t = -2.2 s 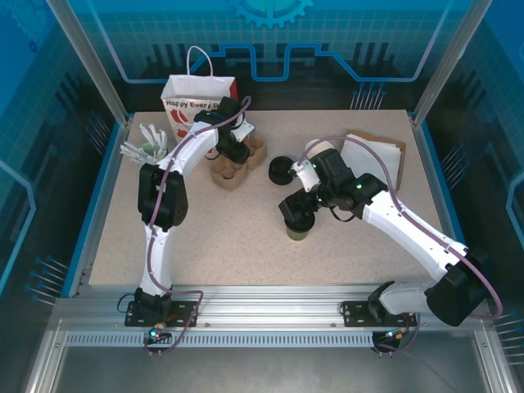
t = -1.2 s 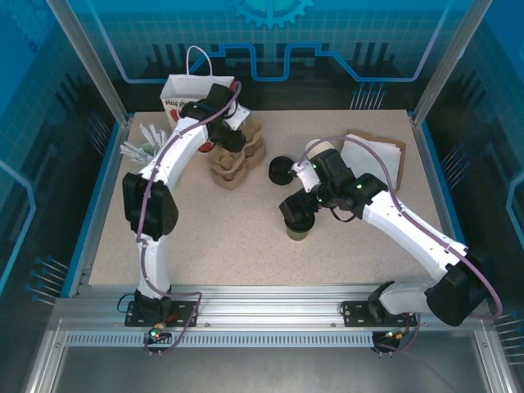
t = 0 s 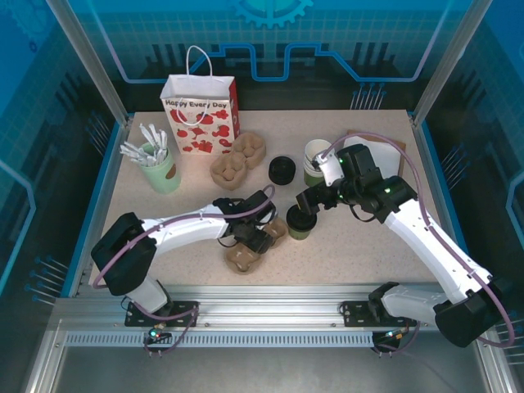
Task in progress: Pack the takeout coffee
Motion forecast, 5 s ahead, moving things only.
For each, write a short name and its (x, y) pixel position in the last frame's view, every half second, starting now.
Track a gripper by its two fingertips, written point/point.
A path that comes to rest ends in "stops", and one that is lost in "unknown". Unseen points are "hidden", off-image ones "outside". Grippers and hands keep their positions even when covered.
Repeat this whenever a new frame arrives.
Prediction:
red and white paper bag: (201, 115) (201, 115) (201, 115) (201, 114) (200, 113) (199, 112) (196, 101) (194, 83) (197, 102) (205, 144) (195, 185)
robot's left gripper: (251, 236)/(264, 245) (213, 142)/(234, 147) (188, 93)/(208, 102) (200, 97)/(216, 111) (202, 89)/(216, 104) (207, 96)/(214, 104) (211, 100)/(213, 103) (214, 88)/(214, 88) (230, 72)/(231, 73) (237, 129)/(237, 130) (215, 188)/(216, 188)
robot's right gripper: (301, 197)/(325, 183) (297, 197)/(321, 183) (294, 198)/(318, 183) (292, 200)/(315, 184) (286, 204)/(308, 188) (285, 205)/(307, 190) (284, 205)/(306, 191) (284, 205)/(306, 190) (290, 196)/(313, 180) (297, 195)/(321, 177) (296, 197)/(320, 179)

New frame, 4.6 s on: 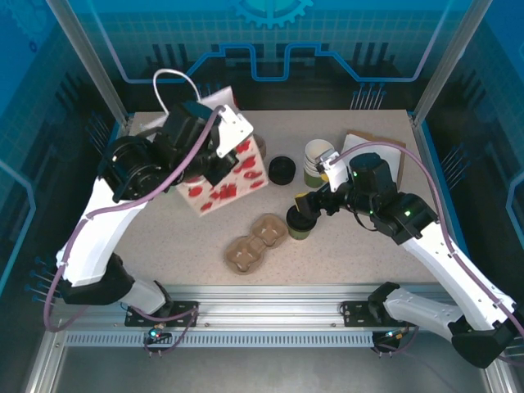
red and white paper bag: (206, 152) (192, 193) (205, 196) (223, 189) (233, 180) (237, 177) stops
robot's left gripper: (231, 147)/(231, 148) (216, 189)/(216, 190) (233, 188)/(233, 188) (254, 177)/(255, 178) (265, 171)/(266, 172) (265, 167)/(279, 181) (257, 161)/(276, 181) (254, 231)/(265, 249) (248, 243)/(260, 254) (249, 240)/(260, 248) (250, 241)/(260, 249)
robot's right gripper: (298, 196)/(322, 177) (296, 197)/(319, 179) (296, 200)/(319, 182) (297, 200)/(320, 182) (301, 201)/(325, 184) (303, 203)/(327, 186) (302, 202)/(327, 185) (305, 199)/(331, 183) (303, 211)/(328, 197) stops

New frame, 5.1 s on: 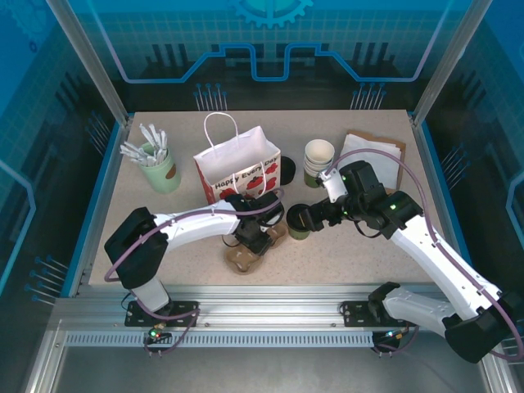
brown pulp cup carrier: (255, 243) (256, 243) (256, 243) (255, 242) (254, 242) (254, 242) (255, 234) (256, 223) (257, 212) (243, 172) (228, 131)
robot's left gripper: (250, 240)/(261, 248) (252, 240)/(263, 248) (252, 239)/(262, 247) (251, 238)/(261, 246) (251, 239)/(261, 246) (251, 240)/(260, 247) (251, 240)/(257, 245) (248, 240)/(254, 246) (256, 210)/(261, 217) (228, 144)/(235, 150) (224, 129)/(231, 134)
robot's right gripper: (305, 214)/(329, 200) (305, 214)/(330, 200) (305, 215)/(330, 201) (306, 215)/(330, 201) (306, 215)/(330, 201) (305, 215)/(330, 201) (306, 215)/(331, 201) (300, 206)/(324, 192) (305, 181)/(331, 169) (290, 147)/(312, 141) (260, 141)/(270, 139)

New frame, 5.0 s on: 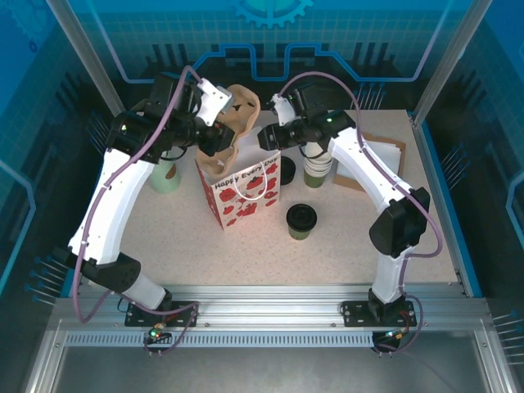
brown pulp cup carrier: (228, 131) (232, 128) (234, 134) (234, 138) (234, 143) (233, 148) (233, 152) (233, 156) (234, 160) (234, 164) (235, 167)
robot's left gripper: (224, 129)/(232, 134) (228, 126)/(235, 132) (231, 132)/(237, 138) (231, 135)/(236, 142) (231, 142)/(236, 148) (231, 147)/(236, 152) (231, 150)/(236, 156) (231, 155)/(235, 161) (231, 160)/(236, 166) (233, 164)/(238, 170) (234, 167)/(239, 173)

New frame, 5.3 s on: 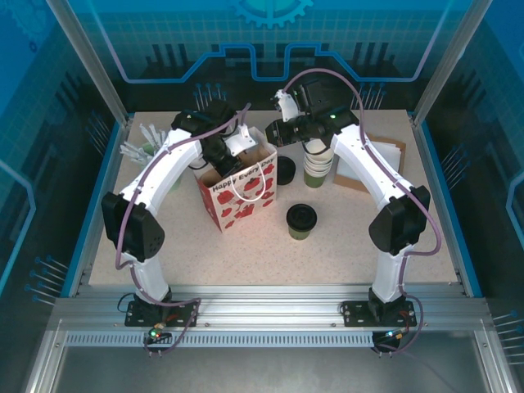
robot's left gripper: (234, 170)/(239, 175) (235, 173)/(241, 179) (237, 178)/(243, 185) (238, 181)/(245, 189) (238, 187)/(246, 196) (238, 187)/(249, 198) (236, 176)/(250, 189) (235, 154)/(250, 169) (230, 130)/(249, 143) (260, 190)/(274, 202) (267, 201)/(280, 214)
robot's right gripper: (267, 136)/(269, 136) (268, 140)/(278, 137) (280, 146)/(295, 142) (284, 151)/(299, 146) (284, 153)/(300, 149) (284, 156)/(300, 151) (285, 157)/(300, 152) (287, 157)/(303, 152) (297, 173)/(314, 167) (307, 209)/(322, 209) (304, 211)/(315, 212)

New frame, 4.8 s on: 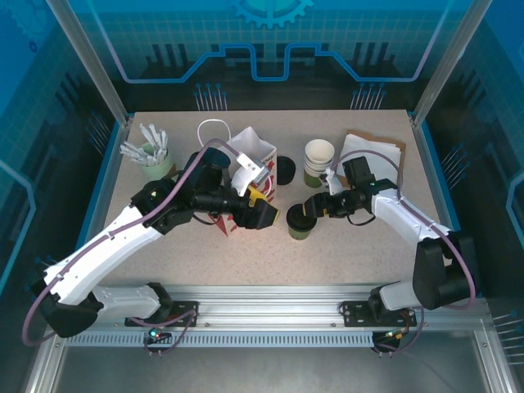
green coffee cup with black lid: (300, 222) (298, 223) (291, 228) (281, 237) (280, 237) (280, 237) (280, 237) (281, 239) (281, 238) (281, 237) (298, 205)
robot's left gripper: (266, 200)/(279, 213) (268, 202)/(281, 215) (268, 205)/(281, 219) (270, 228)/(283, 247) (276, 220)/(290, 243) (273, 220)/(286, 244) (275, 222)/(286, 244) (274, 224)/(285, 246) (276, 226)/(285, 245) (276, 224)/(285, 242) (283, 190)/(293, 211)
robot's right gripper: (304, 211)/(317, 211) (303, 213)/(312, 214) (292, 220)/(299, 220) (285, 218)/(298, 217) (327, 192)/(344, 194) (330, 196)/(349, 198) (329, 200)/(348, 202) (329, 200)/(348, 202) (328, 201)/(346, 203) (328, 201)/(346, 203) (330, 192)/(349, 193)

